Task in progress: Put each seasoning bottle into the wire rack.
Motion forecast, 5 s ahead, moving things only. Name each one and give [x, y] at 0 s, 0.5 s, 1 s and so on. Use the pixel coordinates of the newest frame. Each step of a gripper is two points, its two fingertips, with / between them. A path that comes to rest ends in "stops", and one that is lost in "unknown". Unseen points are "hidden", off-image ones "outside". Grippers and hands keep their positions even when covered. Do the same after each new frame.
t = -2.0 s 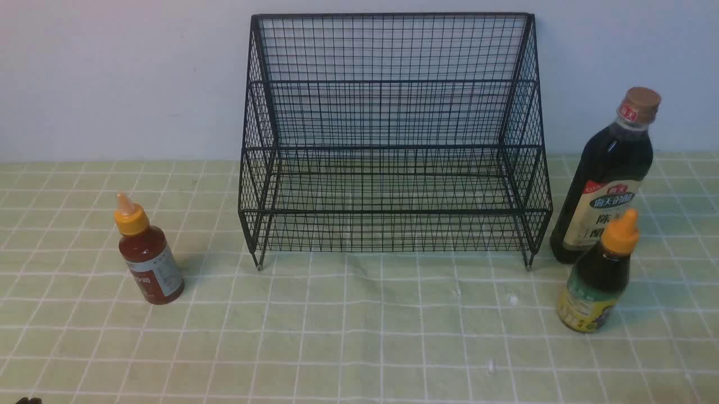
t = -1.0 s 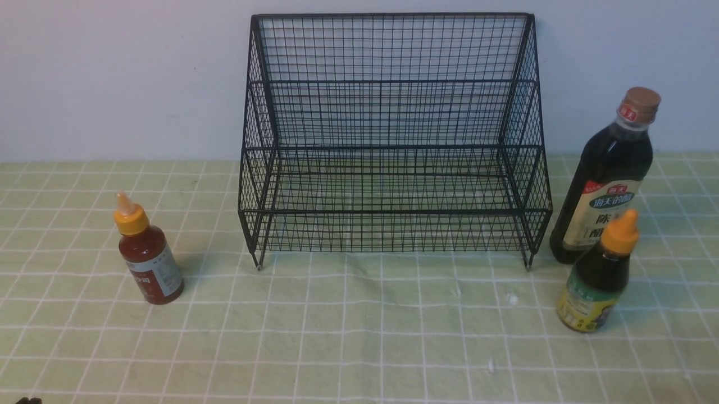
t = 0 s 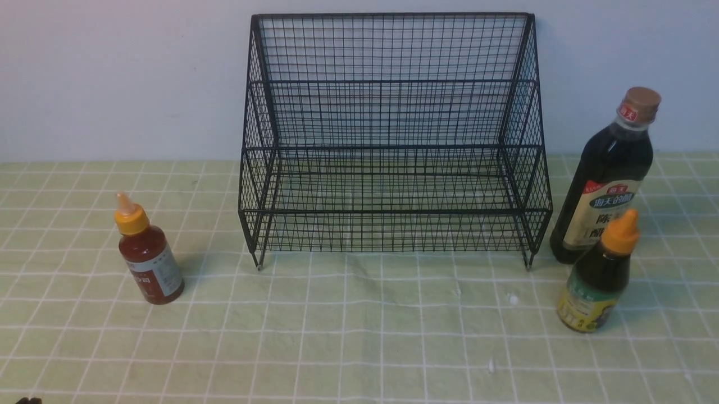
small dark sauce bottle with green-yellow label: [597, 277] [597, 277] [597, 277] [598, 278] [609, 261] [579, 183] [506, 125] [486, 166] [489, 181] [490, 187] [490, 187]
robot's right gripper: outside [700, 172]/[715, 173] [614, 212]/[670, 203] [600, 243]/[646, 237] [615, 248]/[645, 244] [623, 88]/[656, 80] [496, 59]/[524, 46] [470, 131]/[494, 119] [468, 151]/[492, 141] [474, 95]/[526, 77] outside

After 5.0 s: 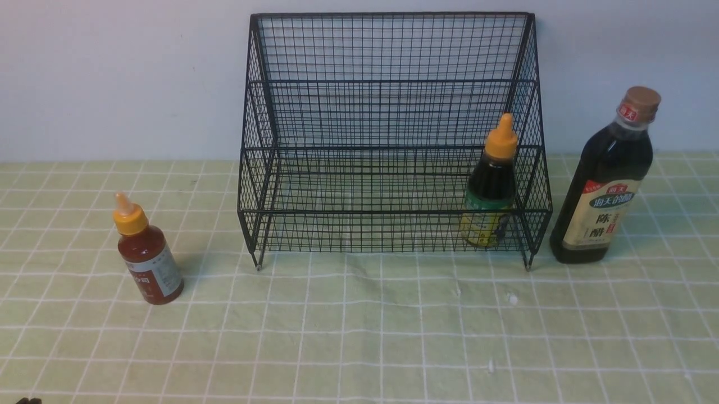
tall dark vinegar bottle: [606, 182] [606, 182] [606, 183] [620, 150] [598, 2] [492, 2] [503, 9] [511, 43] [527, 53] [509, 98] [495, 110]
robot's right gripper: outside [631, 91]/[690, 93] [604, 134]/[652, 130] [628, 97]/[662, 92] outside outside outside outside outside [518, 33]/[548, 31] [503, 55]/[535, 53]

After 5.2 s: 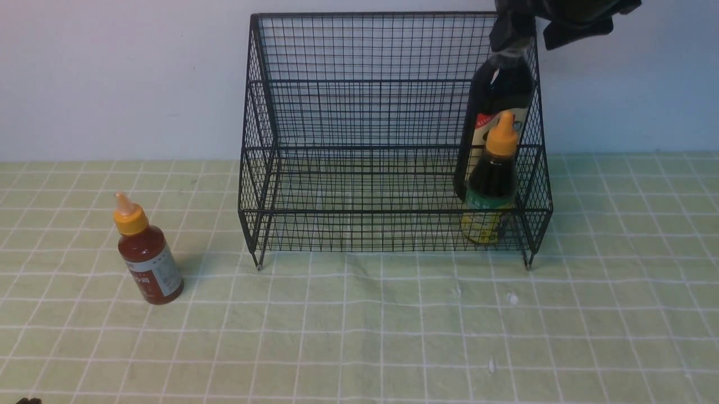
robot's left gripper: outside outside outside outside outside outside outside outside outside outside [51, 232]/[51, 232]
robot's right gripper: [495, 46]/[541, 45] outside outside outside outside outside stops

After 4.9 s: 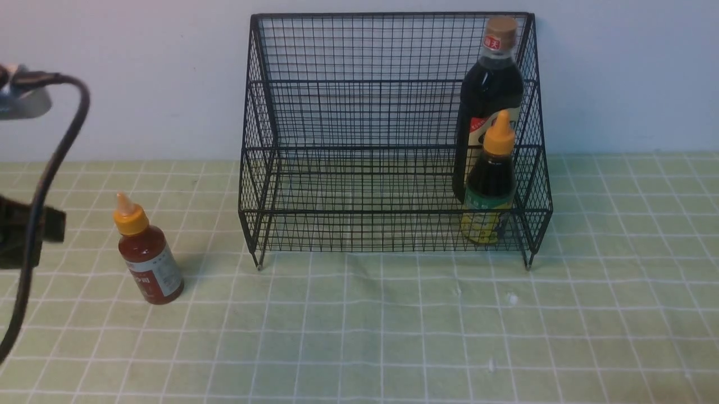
red sauce bottle with orange cap: [148, 255] [148, 255] [148, 255] [147, 254] [136, 247] [206, 142] [280, 136] [300, 165] [304, 190] stops
robot's left gripper: [26, 257]/[26, 257] [109, 195]/[109, 195] [90, 182]/[124, 185] [107, 217]/[158, 222] [116, 236]/[142, 239] [148, 63]/[178, 67] [274, 97]/[301, 104] [284, 120]/[309, 128] [296, 159]/[318, 167] [289, 158]/[329, 173] [275, 27]/[297, 31]

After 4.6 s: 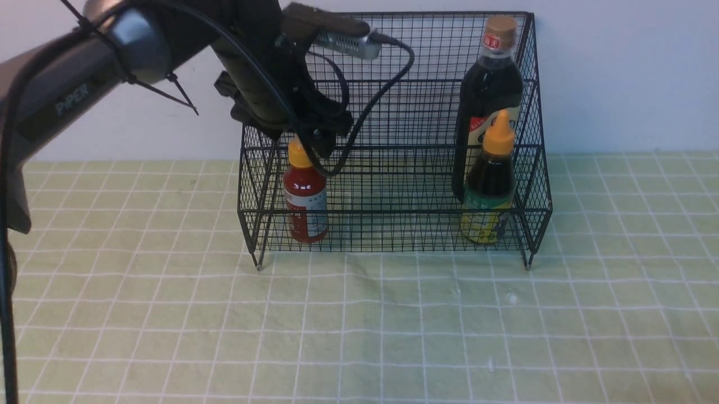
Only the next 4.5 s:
robot's left gripper: [287, 137]/[330, 152] outside outside outside outside outside outside stops

